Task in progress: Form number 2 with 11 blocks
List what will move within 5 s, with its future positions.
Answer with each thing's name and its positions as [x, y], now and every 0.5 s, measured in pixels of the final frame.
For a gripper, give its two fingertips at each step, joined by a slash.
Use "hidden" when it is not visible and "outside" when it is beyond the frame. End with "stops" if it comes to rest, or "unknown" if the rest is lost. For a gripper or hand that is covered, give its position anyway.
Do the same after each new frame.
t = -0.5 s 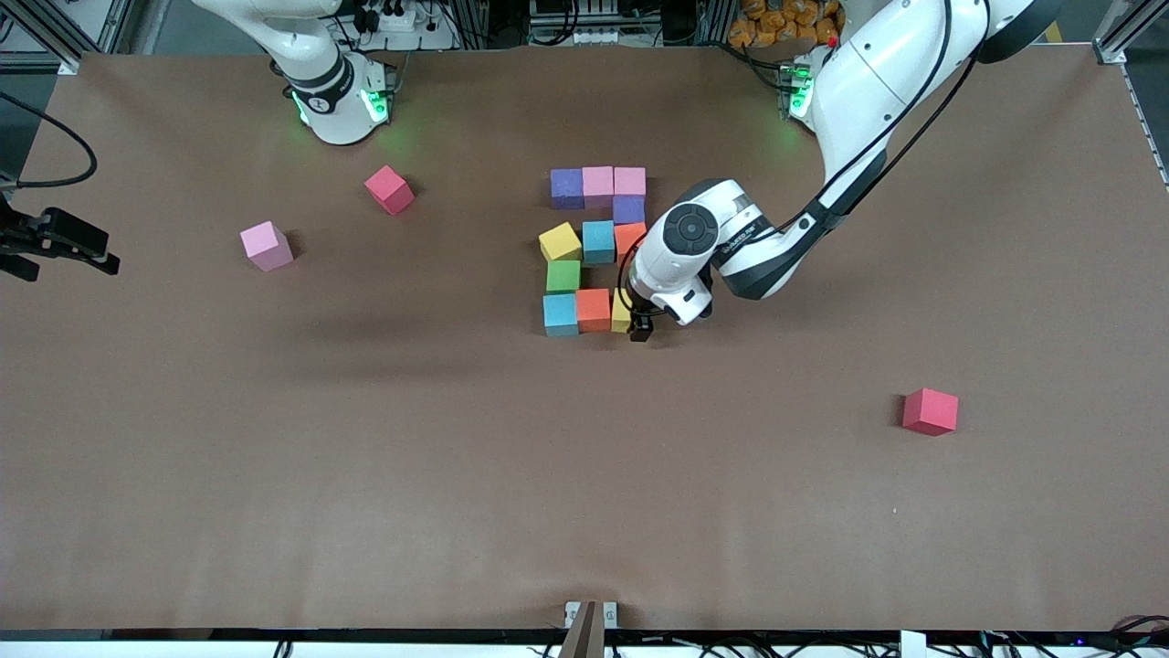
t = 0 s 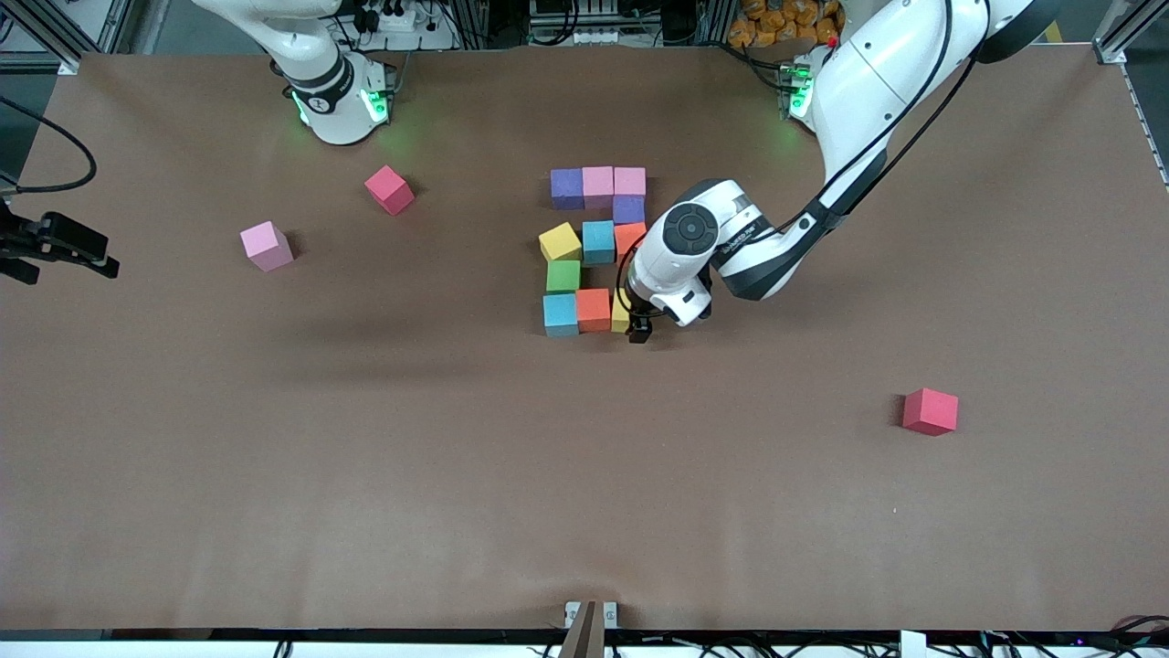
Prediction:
robot's left gripper: [631, 332]/[630, 287] [626, 331]/[626, 286] [616, 326]/[617, 281] [613, 333]/[613, 288] [619, 358]/[621, 308] [629, 364]/[647, 315] [673, 373]/[712, 334] [757, 365]/[811, 334] [897, 350]/[959, 325] [984, 310]/[1056, 298] [1014, 231]/[1095, 228]

